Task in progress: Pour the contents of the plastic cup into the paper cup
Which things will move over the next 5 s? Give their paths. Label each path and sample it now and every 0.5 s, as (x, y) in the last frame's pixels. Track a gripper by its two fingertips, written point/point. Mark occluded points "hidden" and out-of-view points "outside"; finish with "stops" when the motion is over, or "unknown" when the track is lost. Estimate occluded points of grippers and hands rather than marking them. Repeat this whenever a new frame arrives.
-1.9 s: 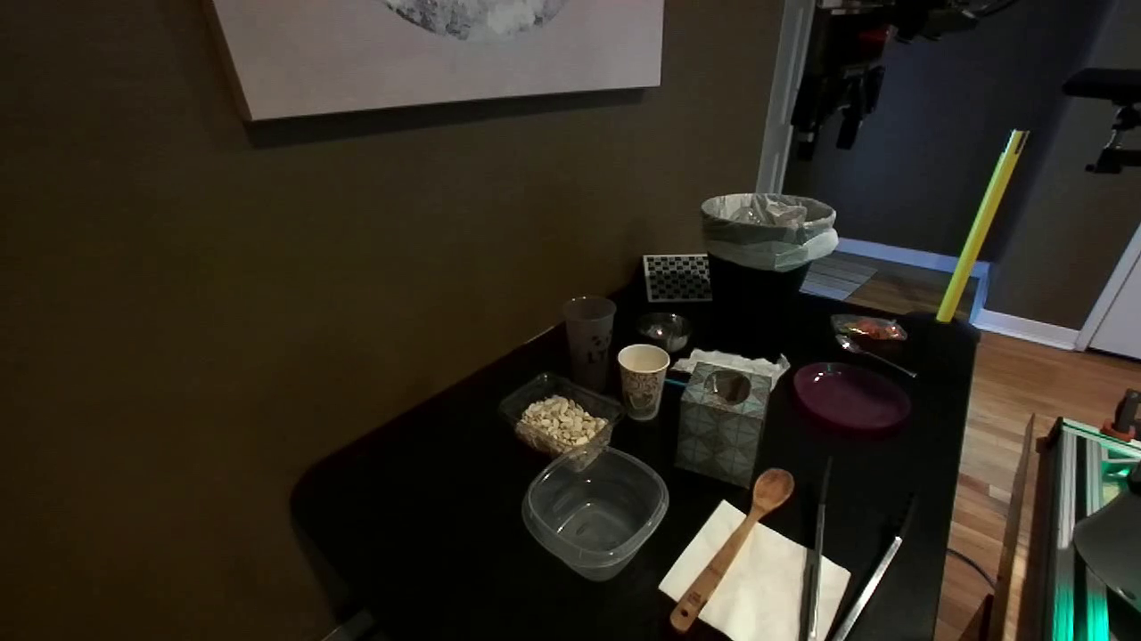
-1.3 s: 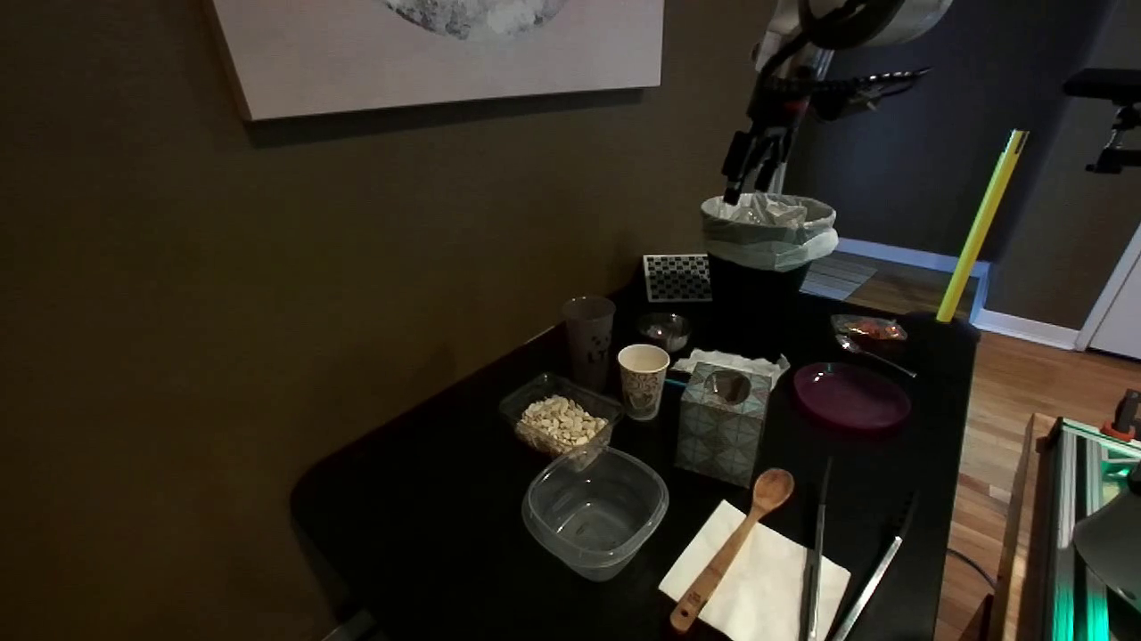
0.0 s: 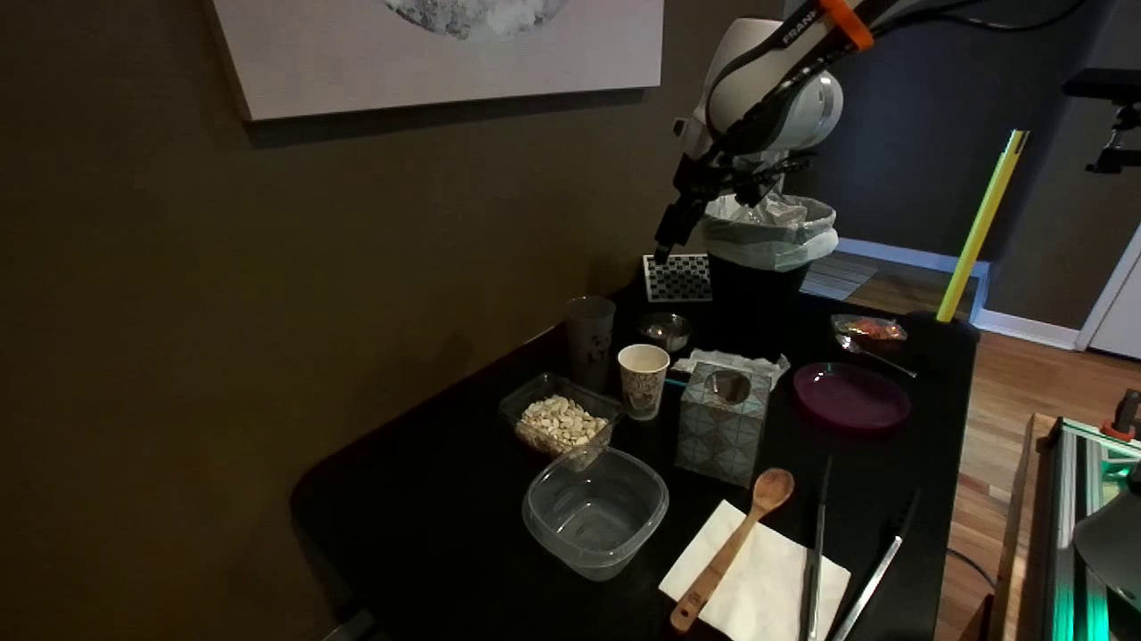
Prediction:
gripper: (679, 244)/(661, 262) (651, 268)/(634, 288) (627, 275)/(609, 295) (613, 282)/(594, 302) (601, 299)/(592, 308) (594, 302)/(592, 303) (593, 298)/(591, 300) (597, 285)/(595, 286) (613, 286)/(610, 289) (624, 290)/(607, 302) (633, 290)/(610, 303)

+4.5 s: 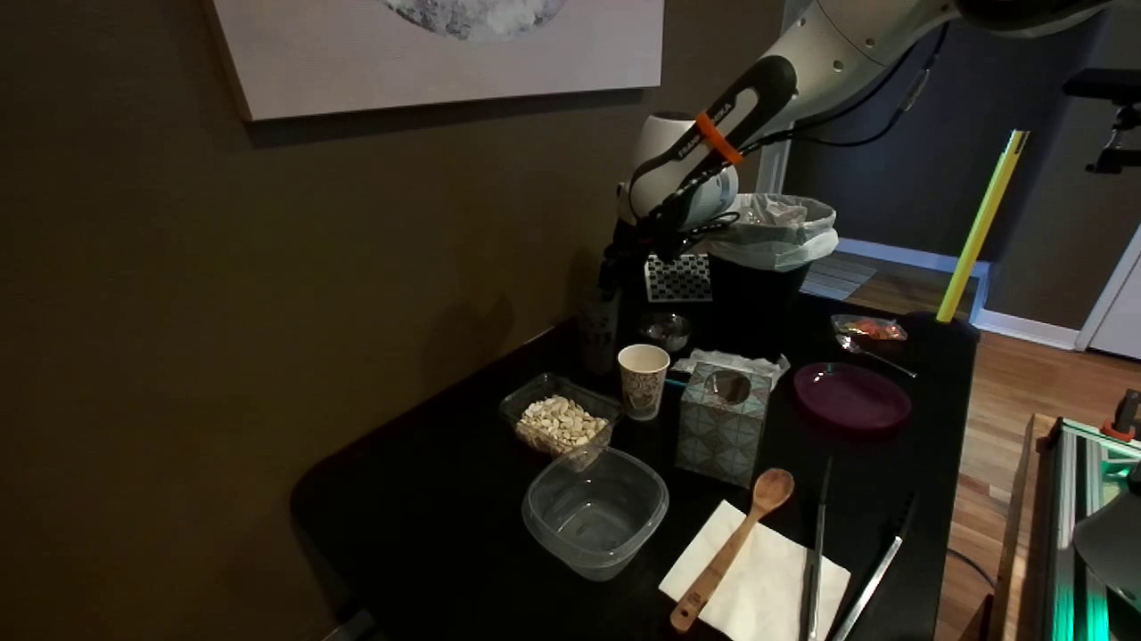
translucent plastic cup: (599, 331) (598, 330) (597, 329) (597, 327) (596, 325) (590, 324) (586, 321) (583, 318) (583, 313) (604, 315) (622, 308)
gripper: (624, 290)/(608, 302) (633, 289)/(610, 303) (628, 293)/(609, 302) (620, 295)/(601, 302) (607, 299)/(605, 300) (605, 299)/(603, 299) (596, 284)/(594, 284) (595, 285)/(593, 286) (595, 285)/(594, 285) (612, 285)/(611, 286) (627, 279)/(626, 280)

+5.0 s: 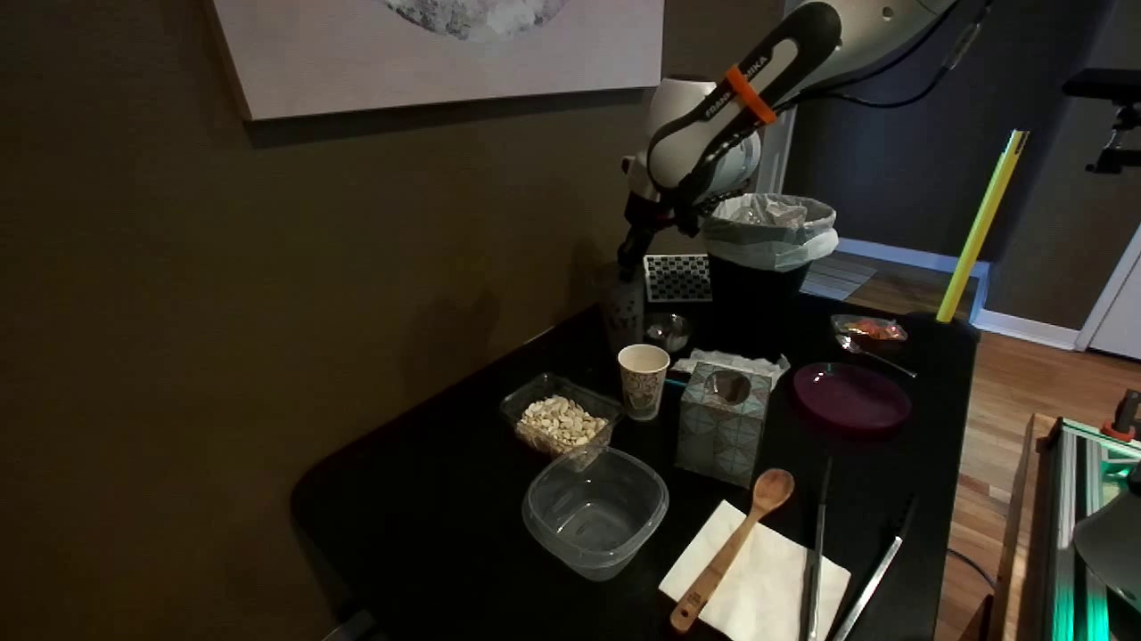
translucent plastic cup: (622, 308) (636, 298) (642, 296) (642, 297) (642, 293) (643, 290) (644, 288) (648, 290) (653, 294) stops

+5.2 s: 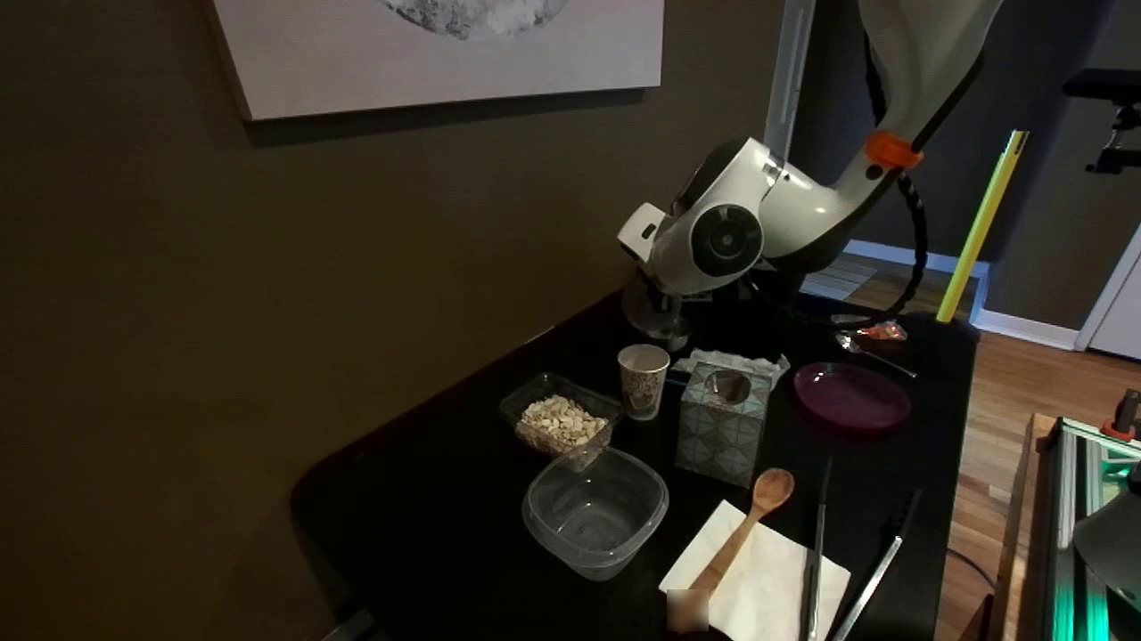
translucent plastic cup: (654, 303) (649, 301) (649, 303) (653, 301) (657, 300) (660, 304) (652, 295) (639, 287) (630, 294) (622, 303) (613, 312)

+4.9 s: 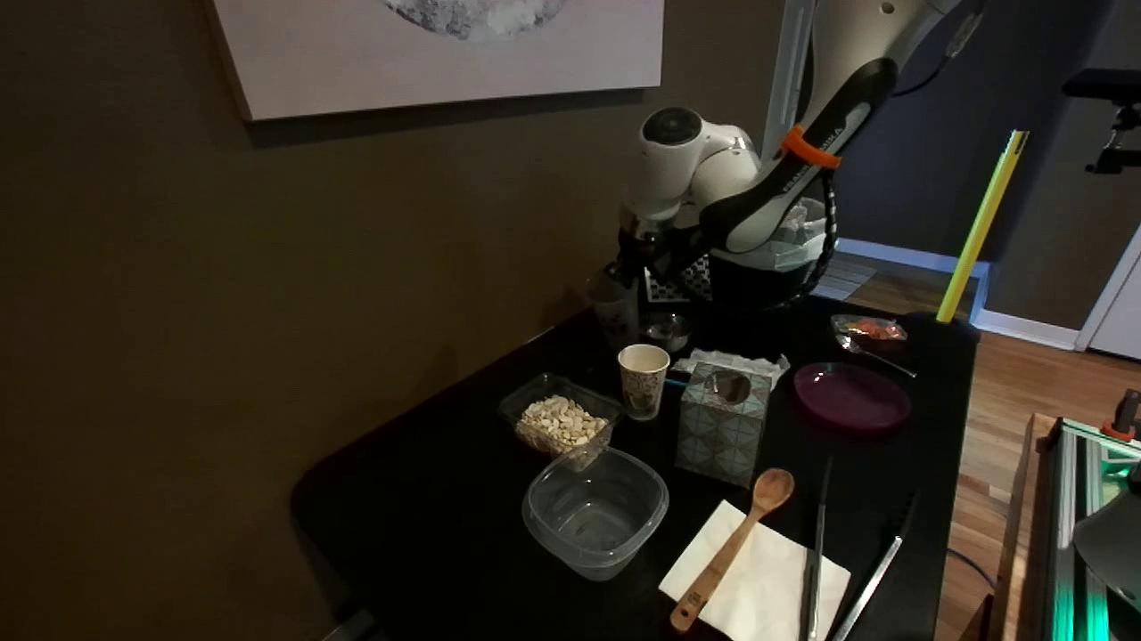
translucent plastic cup: (615, 310) (608, 318) (604, 326) stops
gripper: (629, 283)/(627, 285) (625, 292)/(622, 293) (623, 300)/(621, 301) (619, 305)/(617, 306) (616, 310)/(614, 310) (621, 310)/(611, 312) (626, 293)/(596, 298) (625, 274)/(590, 285) (630, 252)/(601, 269) (653, 218)/(626, 236) (681, 202)/(654, 220)

